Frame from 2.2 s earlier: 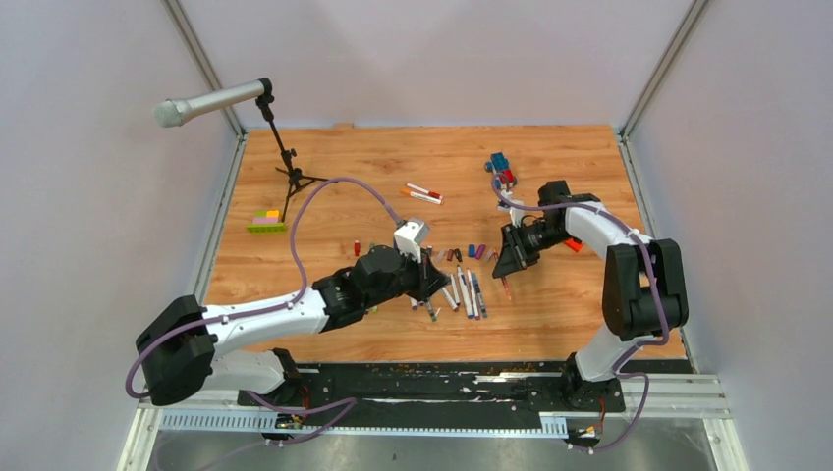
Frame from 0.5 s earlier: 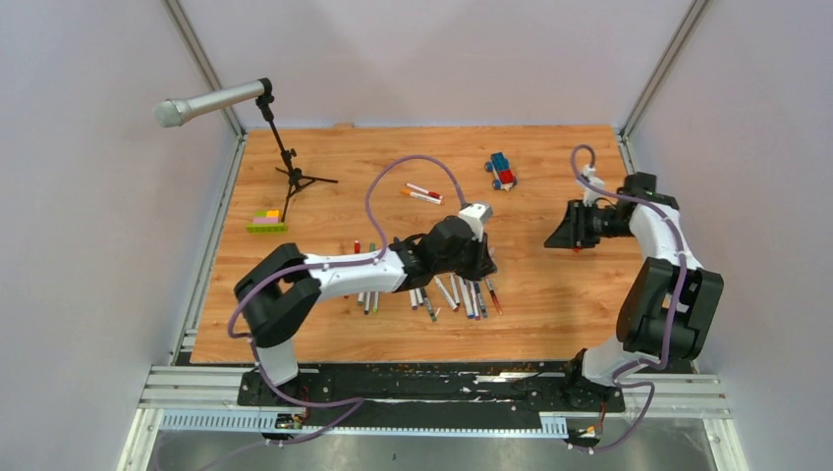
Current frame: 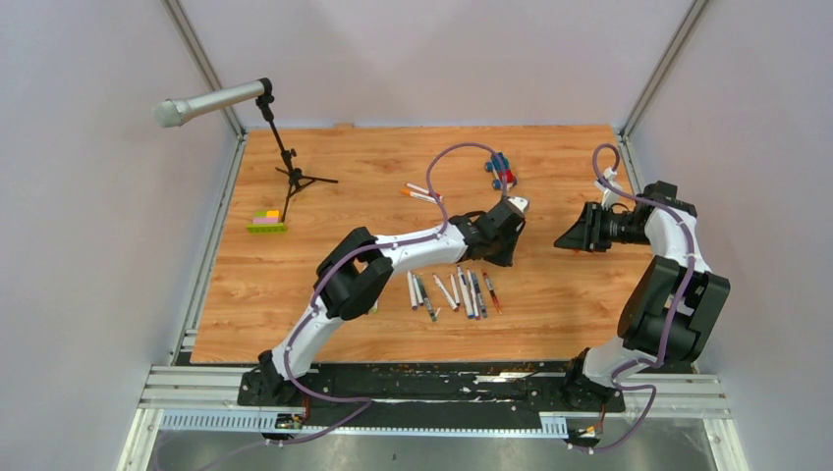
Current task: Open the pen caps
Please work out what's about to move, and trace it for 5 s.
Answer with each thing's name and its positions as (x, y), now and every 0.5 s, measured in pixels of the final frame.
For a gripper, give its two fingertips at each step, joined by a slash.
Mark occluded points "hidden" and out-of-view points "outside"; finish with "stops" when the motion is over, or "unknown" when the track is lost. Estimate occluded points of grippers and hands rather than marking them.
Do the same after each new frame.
robot's left gripper: (509, 260)/(509, 261) (502, 254)/(511, 257) (496, 245)/(509, 251) (440, 205)/(470, 218) (369, 238)/(404, 247) (338, 253)/(373, 257) (328, 253)/(364, 254) (326, 253)/(363, 254) (325, 254)/(362, 256) (325, 255)/(362, 256) (336, 265)/(371, 265)
robot's right gripper: (555, 243)/(560, 243) (554, 244)/(559, 244) (552, 244)/(557, 244) (545, 240)/(550, 237) (499, 206)/(507, 180) (455, 183)/(467, 155) (436, 189)/(447, 172) (433, 190)/(436, 184) (433, 193)/(436, 188) stops

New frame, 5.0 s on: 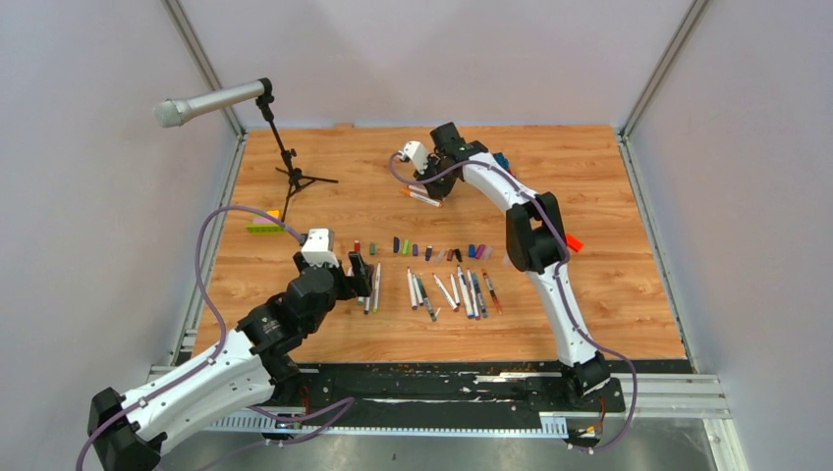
white marker with red tip: (424, 191) (452, 200) (461, 202) (457, 201) (468, 199) (463, 208) (461, 211) (461, 210) (464, 211) (464, 214) (477, 144)
red marker cap: hidden (475, 208) (473, 208) (470, 208) (477, 213) (470, 225) hidden hidden (466, 230) (466, 232) (477, 241)
robot's left gripper: (337, 265)/(371, 265) (350, 264)/(382, 264) (353, 265)/(384, 264) (358, 267)/(388, 266) (403, 260)/(429, 259) (455, 239)/(475, 235) (466, 233)/(482, 229) (476, 234)/(476, 234) (475, 238)/(475, 238) (475, 245)/(475, 245) (480, 223)/(480, 223)
robot's right gripper: (436, 195)/(436, 194) (468, 205)/(469, 204) (465, 203)/(468, 199) (461, 203)/(461, 202) (468, 198)/(469, 197) (463, 218)/(463, 218) (462, 217)/(462, 217) (461, 215)/(462, 215) (458, 221)/(462, 216) (457, 222)/(458, 221) (461, 155)/(461, 154)

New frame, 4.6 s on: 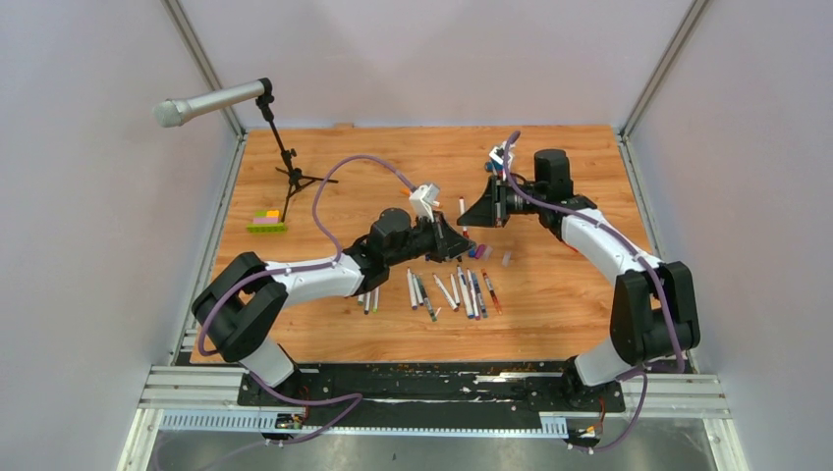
white marker with red tip: (463, 215) (481, 119) (519, 190) (542, 228) (559, 241) (559, 243) (559, 246) (549, 262) (531, 286) (525, 293) (524, 294)
red marker cap: (466, 233) (481, 243) hidden hidden hidden hidden (525, 264) (525, 264) (525, 264) hidden hidden
robot's left gripper: (475, 245)/(475, 245) (488, 251)/(488, 251) (469, 267)/(469, 267) (477, 267)/(477, 267) (521, 275)/(521, 275) (518, 271)/(522, 272) (513, 265)/(522, 266) (505, 251)/(514, 253) (436, 246)/(455, 252) (404, 259)/(425, 265) (392, 259)/(419, 265)
robot's right gripper: (457, 221)/(457, 221) (474, 124)/(475, 124) (510, 184)/(511, 184) (535, 248)/(536, 248) (553, 243)/(554, 244) (554, 245)/(554, 245) (553, 246)/(554, 247) (546, 256)/(547, 256) (524, 294)/(525, 294) (525, 299)/(528, 296) (527, 282)/(532, 277)

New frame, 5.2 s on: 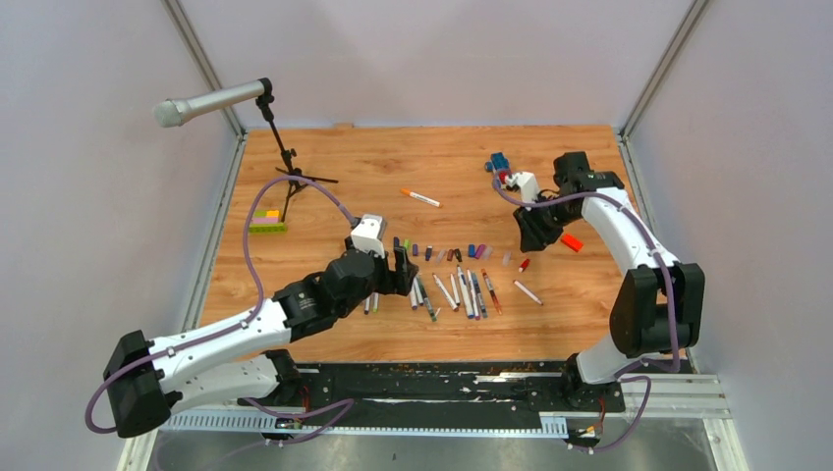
white marker with orange tip: (423, 198) (423, 198) (423, 198) (424, 199) (431, 202) (470, 208) (482, 208) (480, 208) (475, 209) (469, 211) (464, 217)
orange marker cap: (406, 191) (406, 191) (406, 191) (405, 193) (412, 195) (452, 200) (463, 200) (462, 200) (457, 200) (451, 198) hidden
robot's left gripper: (386, 260)/(416, 266) (373, 258)/(405, 263) (366, 265)/(399, 267) (359, 268)/(392, 269) (356, 269)/(389, 269) (355, 272)/(386, 270) (354, 274)/(385, 272) (357, 274)/(388, 273) (375, 267)/(404, 264) (399, 246)/(420, 236) (425, 226)/(439, 212)
robot's right gripper: (522, 250)/(527, 244) (484, 210)/(495, 184) (437, 206)/(445, 181) (429, 205)/(436, 190) (437, 205)/(438, 204) (481, 213)/(482, 212) (492, 217)/(494, 210) (491, 215)/(492, 214) (485, 216)/(485, 215) (479, 216)/(479, 215) (471, 226)/(471, 225)

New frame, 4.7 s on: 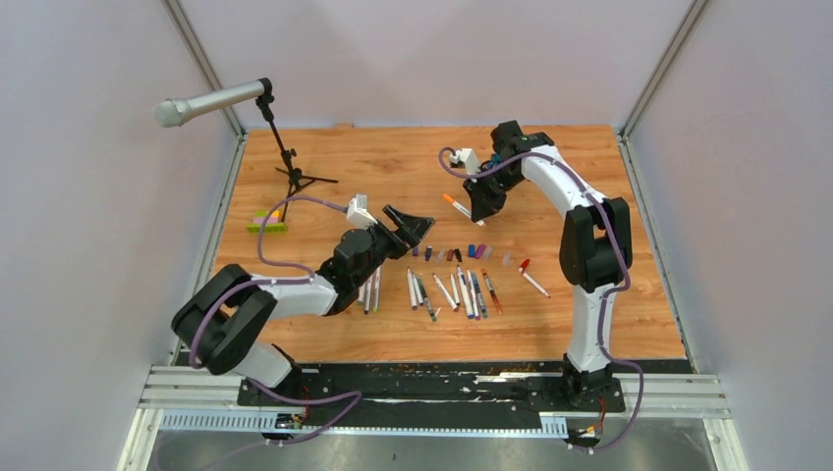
white marker with orange tip: (466, 212) (463, 220) (459, 229) (457, 236) (460, 239) (476, 243) (512, 248) (543, 261) (559, 279) (556, 289) (552, 294)
robot's left gripper: (414, 231)/(431, 218) (432, 218)/(444, 205) (441, 211)/(448, 203) (445, 210)/(445, 210) (451, 210)/(451, 210) (441, 216)/(441, 216) (373, 189)/(373, 188) (380, 228)/(380, 228) (374, 246)/(374, 246) (378, 250)/(378, 250) (385, 254)/(385, 254)
robot's right gripper: (475, 219)/(475, 218) (469, 231)/(469, 230) (463, 238)/(463, 237) (462, 247)/(465, 238) (455, 247)/(459, 234) (449, 250)/(450, 248) (480, 269)/(481, 267) (547, 265)/(550, 263) (553, 280)/(556, 278) (547, 293)/(551, 290) (542, 297)/(550, 292)

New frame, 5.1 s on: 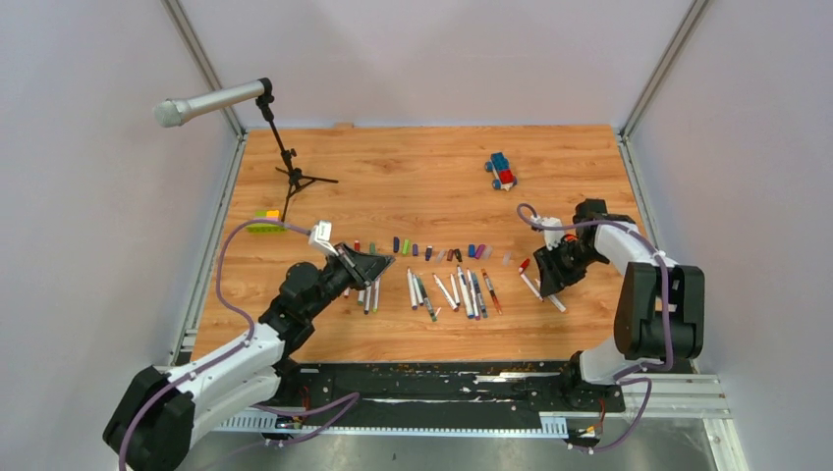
robot's left gripper: (392, 257)/(392, 257) (468, 248)/(469, 248) (544, 246)/(544, 246) (542, 260)/(543, 260) (537, 257)/(543, 258) (534, 257)/(542, 258) (515, 236)/(535, 243) (373, 217)/(410, 226) (301, 226)/(341, 227) (287, 196)/(326, 192) (287, 192)/(326, 190)
robot's right gripper: (542, 294)/(551, 288) (556, 258)/(567, 254) (576, 245)/(589, 244) (576, 245)/(589, 244) (575, 245)/(588, 244) (575, 246)/(588, 245) (576, 244)/(589, 241) (578, 229)/(609, 212) (580, 207)/(613, 193) (583, 199)/(619, 185) (587, 198)/(628, 186)

